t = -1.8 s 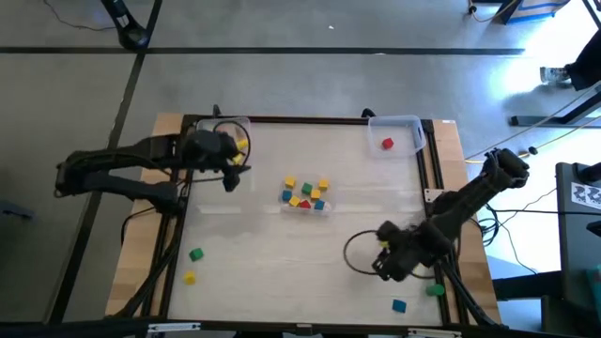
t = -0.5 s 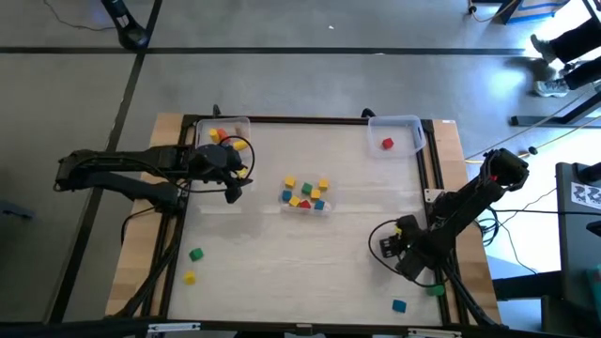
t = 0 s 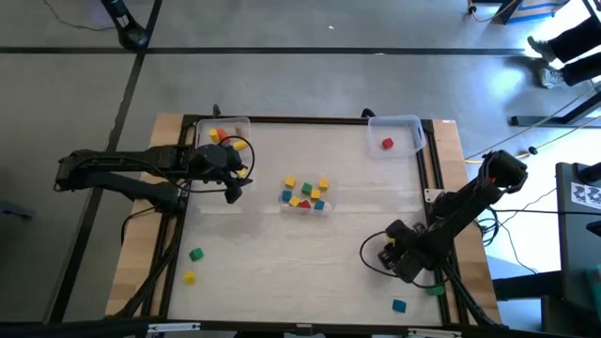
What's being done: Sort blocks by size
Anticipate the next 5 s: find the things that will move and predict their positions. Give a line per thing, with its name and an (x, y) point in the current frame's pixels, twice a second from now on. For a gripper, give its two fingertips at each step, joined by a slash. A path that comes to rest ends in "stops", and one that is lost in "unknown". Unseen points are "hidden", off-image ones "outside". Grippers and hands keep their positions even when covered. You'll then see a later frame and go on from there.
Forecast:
robot's left gripper: (247, 169)/(252, 180) (247, 169)/(252, 180) (247, 169)/(252, 180) (247, 169)/(252, 180) (247, 169)/(252, 180) (248, 169)/(252, 180) (247, 181)/(251, 192) (243, 200)/(246, 210) (259, 200)/(261, 211) stops
robot's right gripper: (386, 248)/(396, 241) (388, 246)/(391, 243) (382, 250)/(383, 248) (377, 243)/(378, 242) (376, 224)/(377, 222) (382, 202)/(383, 200) (376, 200)/(377, 199) (365, 211)/(366, 210) (353, 210)/(354, 209) (349, 206)/(353, 202) (372, 162)/(382, 157)

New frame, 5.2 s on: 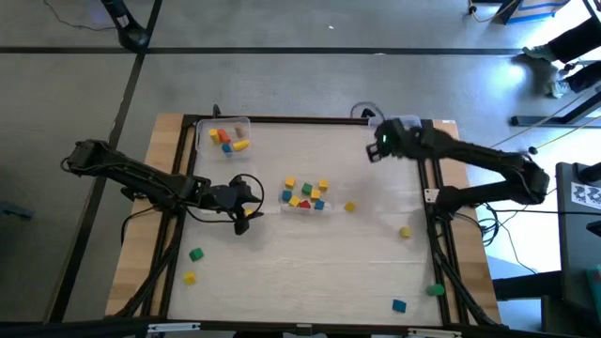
red cube: hidden hidden (387, 144) (386, 143) (386, 143) hidden hidden hidden hidden (321, 192) (328, 192)
robot's right gripper: (380, 146)/(390, 143) (386, 143)/(397, 141) (380, 145)/(390, 143) (381, 136)/(392, 133) (379, 143)/(389, 141) (380, 144)/(387, 142) (382, 135)/(389, 133) (358, 145)/(363, 141) (321, 186)/(324, 179) (315, 197)/(319, 187) (343, 206)/(349, 194)

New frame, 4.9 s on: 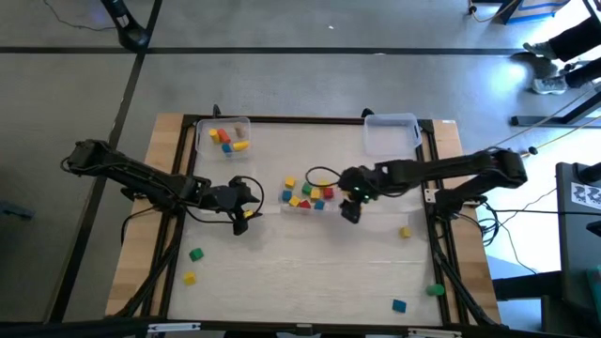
small yellow block: hidden (350, 207) (350, 207) (351, 206) (352, 206) (352, 206) hidden hidden hidden hidden (382, 145)
robot's right gripper: (339, 207)/(345, 195) (351, 208)/(360, 198) (347, 211)/(355, 201) (346, 211)/(352, 203) (347, 209)/(350, 206) (351, 200)/(353, 197) (357, 174)/(359, 172) (377, 137)/(380, 136) (390, 127)/(393, 126) (385, 130)/(395, 128) (368, 174)/(373, 168)

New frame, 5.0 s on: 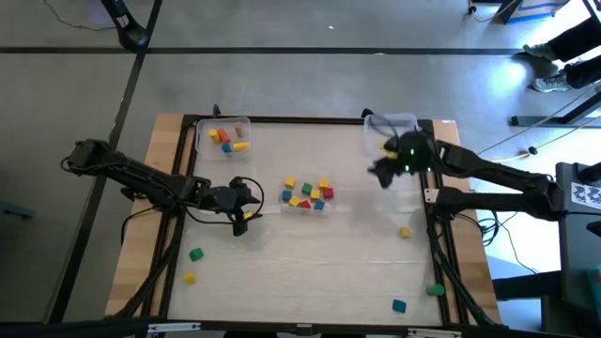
robot's right gripper: (368, 169)/(374, 163) (376, 221)/(381, 214) (385, 222)/(389, 213) (401, 232)/(406, 223) (403, 237)/(409, 228) (399, 236)/(410, 233) (401, 234)/(407, 232) (397, 232)/(401, 230) (396, 224)/(396, 224) (395, 221)/(395, 221) (390, 205)/(390, 205)

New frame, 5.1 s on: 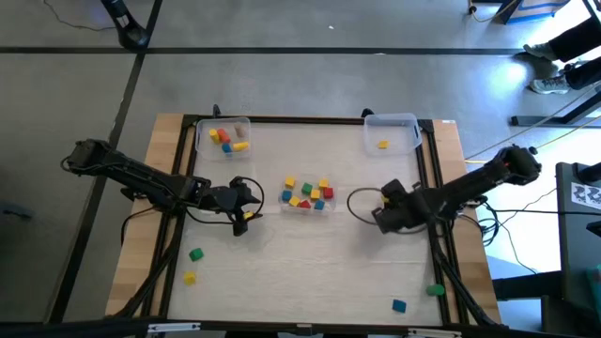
robot's left gripper: (261, 203)/(262, 215) (261, 203)/(262, 215) (261, 203)/(262, 215) (261, 203)/(262, 215) (254, 213)/(253, 226) (241, 221)/(240, 234) (198, 241)/(203, 252) (192, 247)/(197, 257) (190, 246)/(194, 258) (186, 246)/(186, 258) (189, 250)/(189, 257)
robot's right gripper: (391, 200)/(391, 200) (390, 163)/(390, 163) (390, 134)/(390, 134) (389, 130)/(396, 128) (349, 163)/(356, 157) (331, 207)/(336, 198) (325, 210)/(330, 202) (324, 209)/(329, 201) (324, 209)/(329, 201) (324, 210)/(329, 201) (323, 215)/(328, 206)

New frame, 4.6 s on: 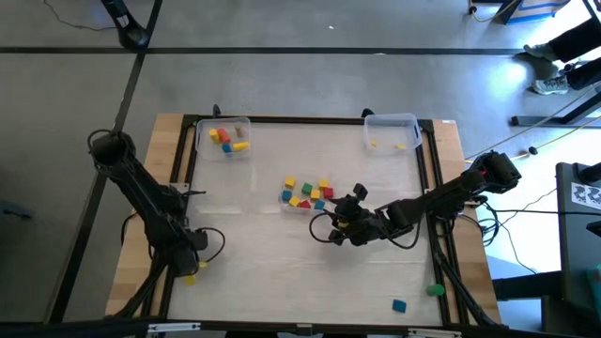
robot's left gripper: (186, 246)/(186, 258) (191, 249)/(191, 256) (244, 239)/(243, 247) (265, 237)/(263, 244) (269, 232)/(267, 239) (273, 227)/(272, 234) (273, 226)/(271, 236) (268, 221)/(265, 234) (244, 206)/(244, 218) (236, 199)/(238, 211) (234, 201)/(237, 212)
robot's right gripper: (324, 210)/(329, 201) (323, 218)/(327, 209) (303, 235)/(305, 217) (282, 245)/(278, 230) (271, 238)/(265, 227) (268, 238)/(262, 227) (266, 234)/(263, 228) (266, 231)/(263, 225) (268, 224)/(267, 219) (295, 199)/(295, 194) (350, 153)/(352, 148)

